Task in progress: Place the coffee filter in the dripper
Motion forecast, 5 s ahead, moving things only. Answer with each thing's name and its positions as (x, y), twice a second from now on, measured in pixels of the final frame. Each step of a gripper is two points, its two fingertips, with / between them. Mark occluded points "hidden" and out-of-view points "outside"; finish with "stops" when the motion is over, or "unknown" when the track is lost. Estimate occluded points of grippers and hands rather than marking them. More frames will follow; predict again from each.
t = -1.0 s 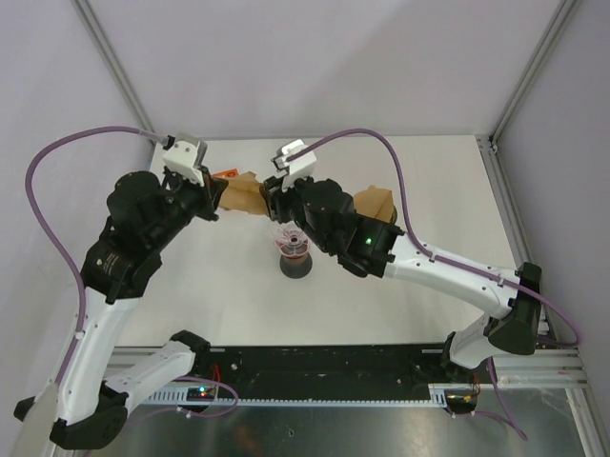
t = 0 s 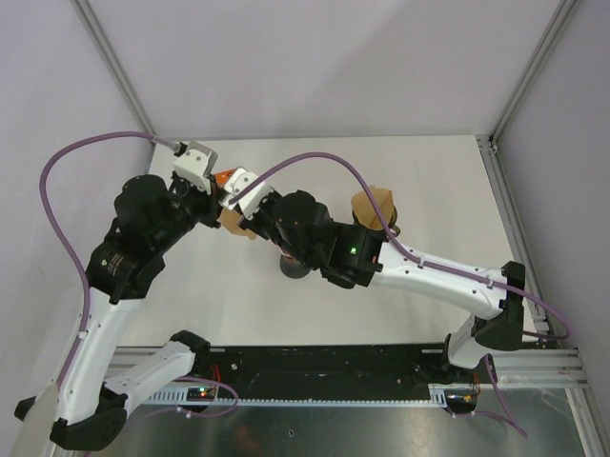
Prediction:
brown paper coffee filter: (240, 215) (254, 208) (281, 189) (289, 198) (291, 215) (290, 217) (291, 219) (292, 219) (293, 221) stops
robot's left gripper: (231, 189)/(231, 189) (229, 191)/(244, 199) (217, 177)/(251, 197) (234, 192)/(263, 205) (243, 195)/(268, 204) (256, 197)/(276, 203) (267, 205)/(276, 208) (260, 203)/(277, 207) (224, 189)/(252, 194) (210, 188)/(241, 191) (209, 188)/(240, 191)
robot's right gripper: (248, 196)/(248, 196) (262, 186)/(262, 186) (300, 168)/(300, 168) (297, 193)/(297, 193) (302, 209)/(302, 209) (303, 210)/(303, 210) (301, 210)/(306, 208) (289, 212)/(306, 202) (290, 205)/(290, 205) (291, 227)/(291, 227) (288, 225)/(288, 225)

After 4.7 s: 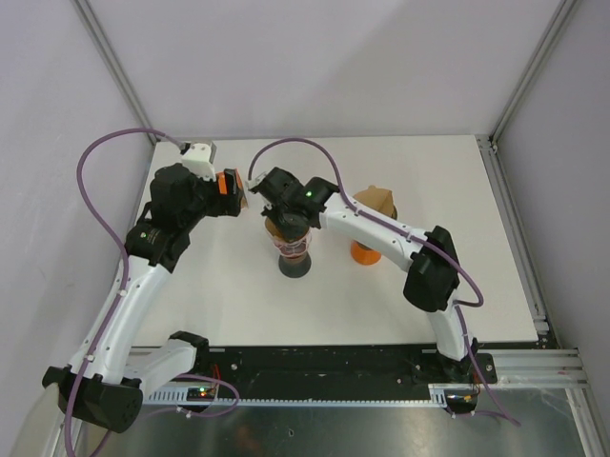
robot's left gripper: (210, 188)/(240, 191) (210, 188)/(240, 191) (210, 188)/(240, 191) (214, 190)/(244, 195) (214, 191)/(245, 195) (231, 194)/(254, 199) (255, 202)/(277, 208) (253, 217)/(274, 223) (253, 211)/(276, 219) (248, 196)/(277, 207) (182, 157)/(219, 162)
robot's right gripper: (291, 234)/(291, 234) (283, 219)/(286, 217) (284, 223)/(284, 223) (285, 227)/(285, 227) (280, 221)/(288, 213) (284, 211)/(303, 197) (299, 213)/(322, 202) (297, 219)/(321, 208) (297, 221)/(321, 209) (290, 205)/(315, 192) (424, 150)/(459, 153)

